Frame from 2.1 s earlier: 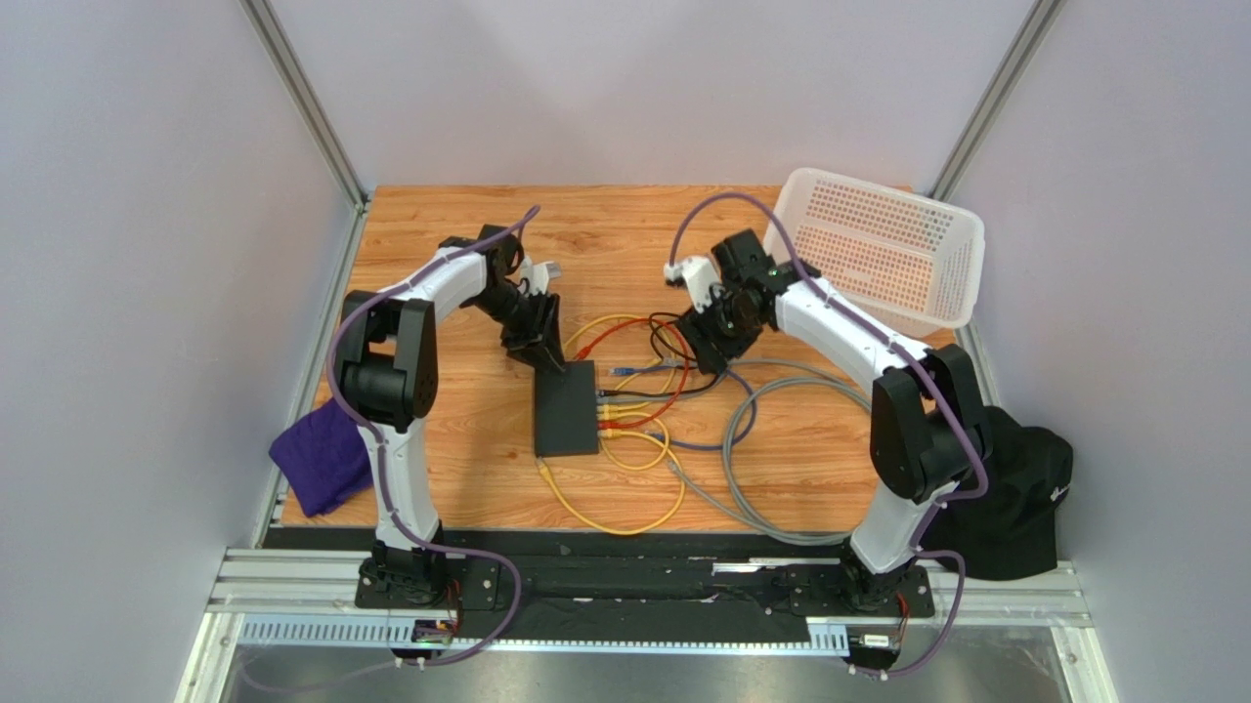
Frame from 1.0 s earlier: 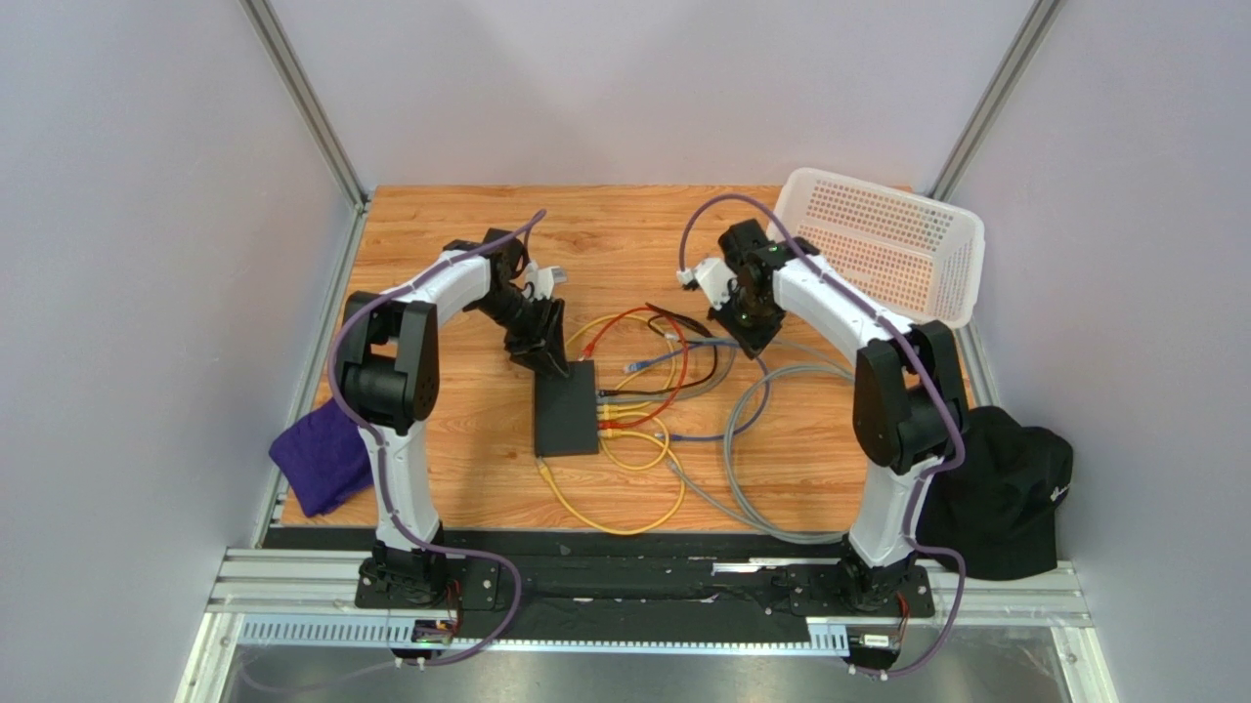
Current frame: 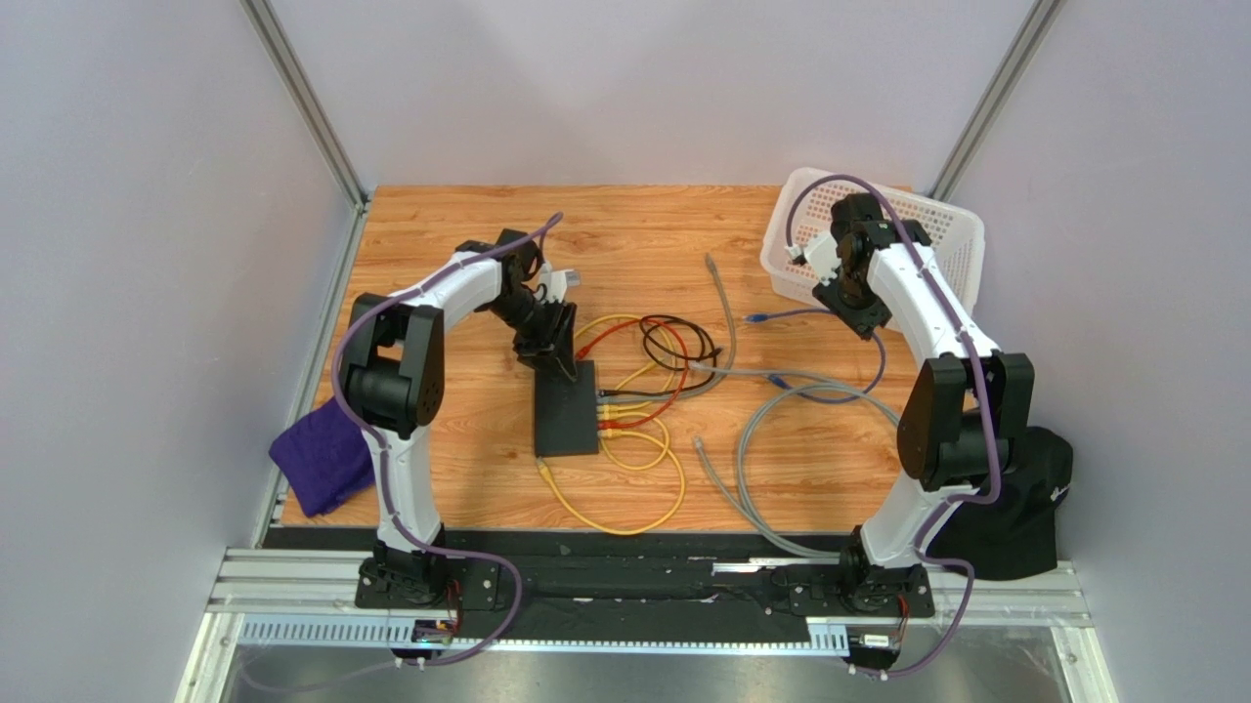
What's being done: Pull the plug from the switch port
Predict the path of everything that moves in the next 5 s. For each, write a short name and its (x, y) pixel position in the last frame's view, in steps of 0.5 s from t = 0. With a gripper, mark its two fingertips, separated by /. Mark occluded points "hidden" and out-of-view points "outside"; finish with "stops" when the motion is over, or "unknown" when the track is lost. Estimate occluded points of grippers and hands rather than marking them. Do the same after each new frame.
long gray ethernet cable: (805, 461) (805, 463) (806, 456) (809, 434) stops
robot's left gripper: (561, 379)/(576, 378) (560, 378)/(575, 377) (561, 379)/(576, 378) (559, 379)/(575, 379) (541, 362)/(571, 364) (522, 346)/(550, 340) (527, 368)/(552, 364) (546, 381)/(561, 378) (552, 380)/(563, 378) stops
robot's right gripper: (868, 336)/(880, 325) (813, 399)/(835, 352) (804, 389)/(817, 357) (833, 316)/(848, 289) (686, 302)/(707, 274) (605, 273)/(617, 268) (601, 346)/(611, 342) (612, 381)/(621, 376) (605, 398)/(615, 393) stops

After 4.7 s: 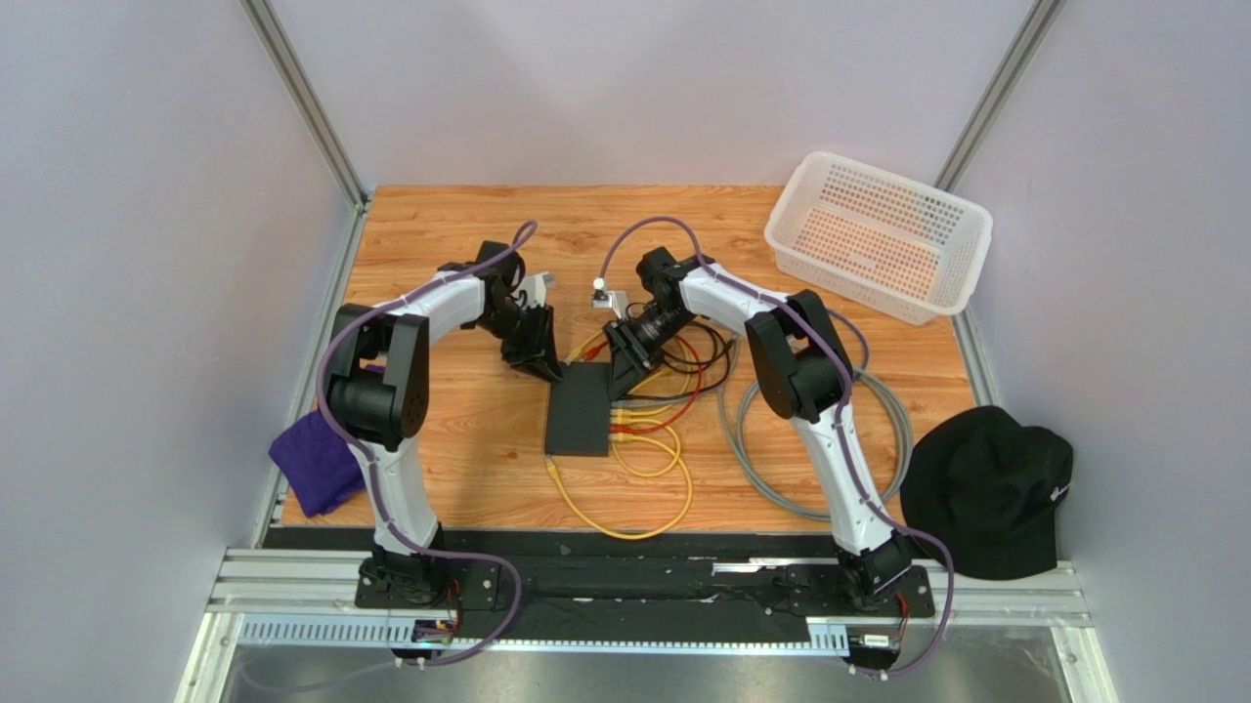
robot's left gripper: (555, 379)/(561, 378) (558, 378)/(561, 378) (556, 377)/(561, 376) (574, 355)/(574, 355) (587, 380)/(587, 380) stops
robot's right gripper: (611, 398)/(617, 395) (616, 399)/(620, 396) (620, 398)/(621, 397) (621, 397)/(623, 396) (624, 397)/(625, 396) (629, 391)/(631, 390) (631, 384)/(632, 383) (654, 326)/(665, 310) (712, 366)/(724, 357) (709, 344)/(726, 331) (721, 335)/(730, 327)

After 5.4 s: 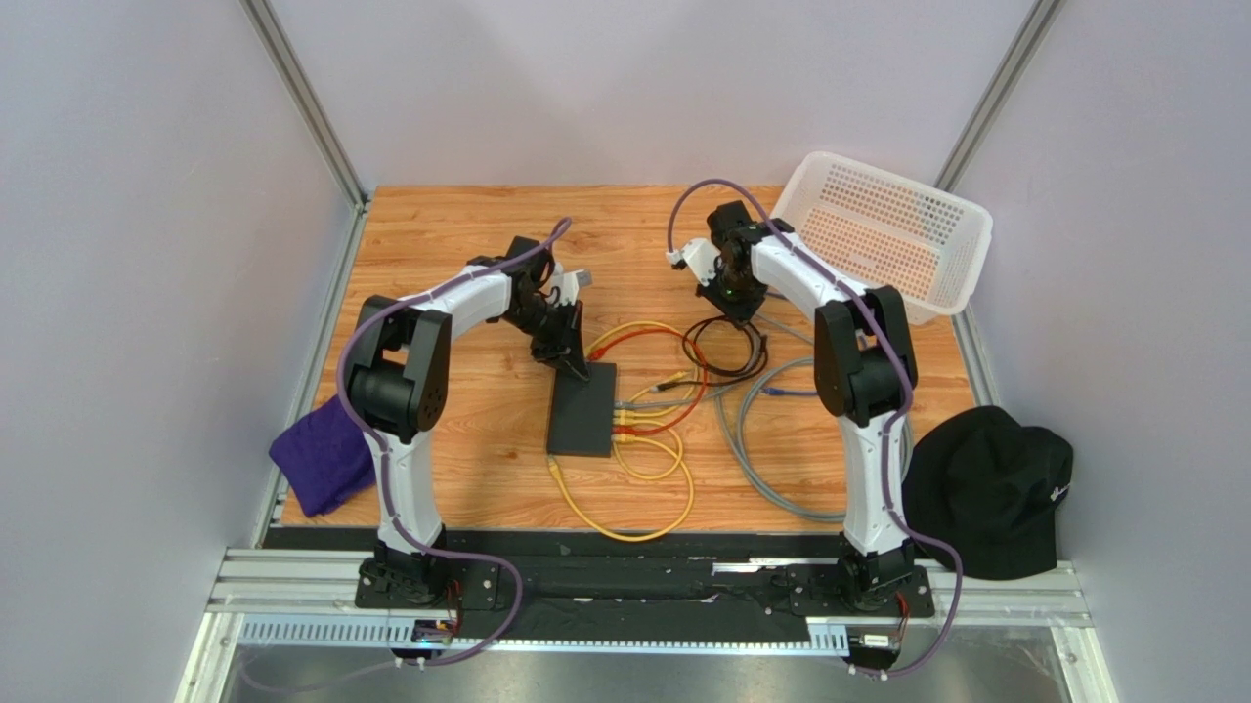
black coiled cable: (721, 351) (807, 362) stops
robot's left gripper: (589, 377)/(589, 377) (591, 376)/(591, 376) (581, 369)/(594, 369) (548, 377)/(574, 382) (556, 395)/(575, 397) stops
robot's right gripper: (742, 326)/(742, 325) (832, 330)/(840, 321) (719, 293)/(745, 269) (627, 380)/(639, 370) (620, 399)/(631, 393) (614, 407)/(621, 404) stops

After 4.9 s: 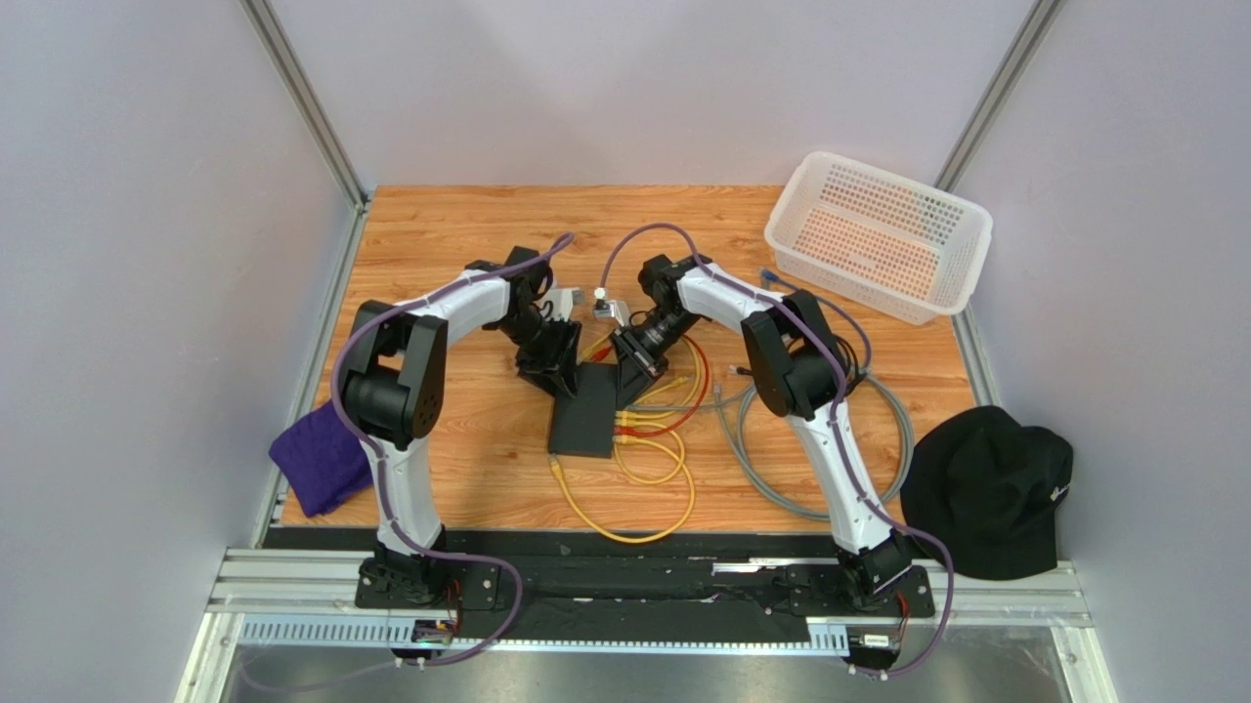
short gray ethernet cable: (729, 363) (734, 359) (752, 349) (765, 336) stops
robot's left gripper: (559, 394)/(576, 395) (560, 387)/(577, 389) (561, 383)/(578, 385) (561, 381)/(581, 384) (561, 358)/(585, 363) (577, 383)/(578, 383) stops
robot's right gripper: (622, 405)/(623, 404) (635, 394)/(636, 393) (672, 389)/(673, 387) (709, 406)/(714, 382) (654, 391)/(664, 373) (628, 403)/(637, 390) (620, 409)/(628, 401) (618, 413)/(624, 407) stops

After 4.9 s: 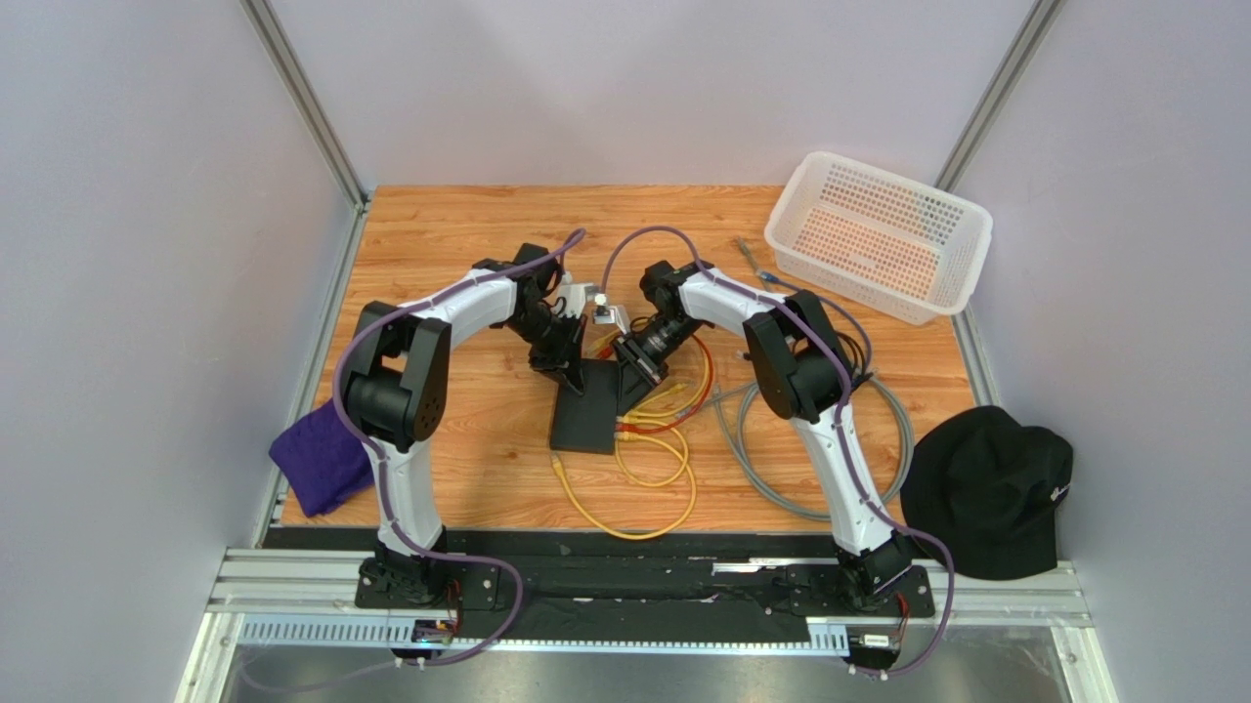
black network switch: (586, 406) (586, 406) (586, 406) (589, 404) (601, 401) (608, 395) (608, 387) (584, 396) stops
short yellow ethernet cable: (653, 365) (653, 365) (653, 365) (656, 364) (664, 363) (669, 361) (670, 357) (665, 357) (674, 346) (720, 319) (741, 324)
long yellow ethernet cable: (633, 467) (633, 467) (633, 467) (636, 464) (647, 462) (654, 457) (654, 451) (631, 465) stops
robot's left gripper: (582, 392)/(582, 392) (582, 391)/(582, 391) (582, 391)/(582, 391) (582, 390)/(582, 390) (585, 388)/(585, 388) (590, 375)/(590, 375) (587, 394)/(587, 394) (596, 395)/(596, 395) (591, 387)/(591, 387) (584, 375)/(584, 375) (570, 368)/(579, 369)
robot's right gripper: (621, 414)/(622, 413) (621, 414)/(623, 412) (623, 414)/(624, 413) (627, 408)/(628, 407) (639, 408)/(640, 407) (647, 398)/(649, 398) (639, 394)/(641, 394) (629, 404)/(631, 404) (646, 386)/(647, 385) (705, 355)/(707, 354) (691, 348)/(716, 330)

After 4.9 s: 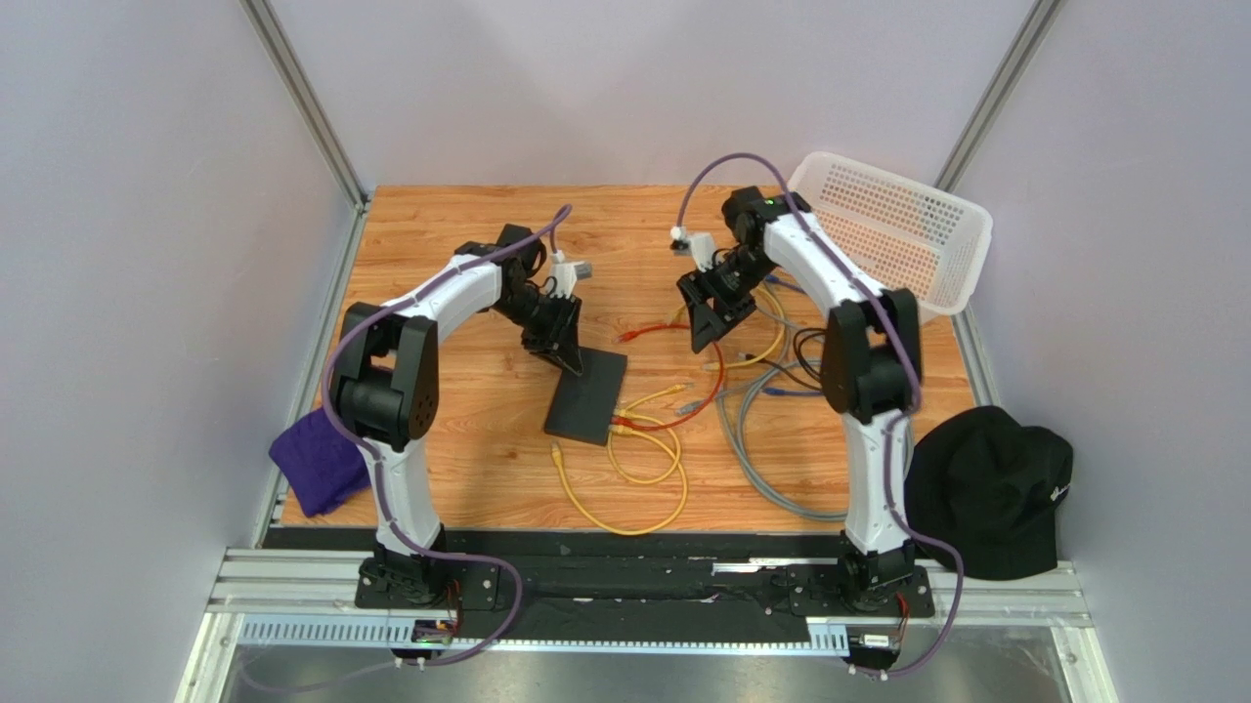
robot's left gripper: (575, 370)/(580, 371) (553, 386)/(566, 387) (536, 395)/(553, 396) (540, 391)/(555, 392) (564, 400)/(564, 400) (569, 403)/(569, 403) (572, 403)/(572, 403) (572, 401)/(572, 401) (568, 398)/(568, 398) stops
robot's right gripper: (697, 350)/(716, 338) (653, 351)/(659, 347) (621, 370)/(628, 368) (601, 336)/(612, 334) (623, 379)/(629, 377) (619, 399)/(625, 399) (613, 400)/(621, 402) (615, 391)/(622, 390) (639, 385)/(652, 381) (690, 395)/(703, 390) (623, 384)/(634, 379)

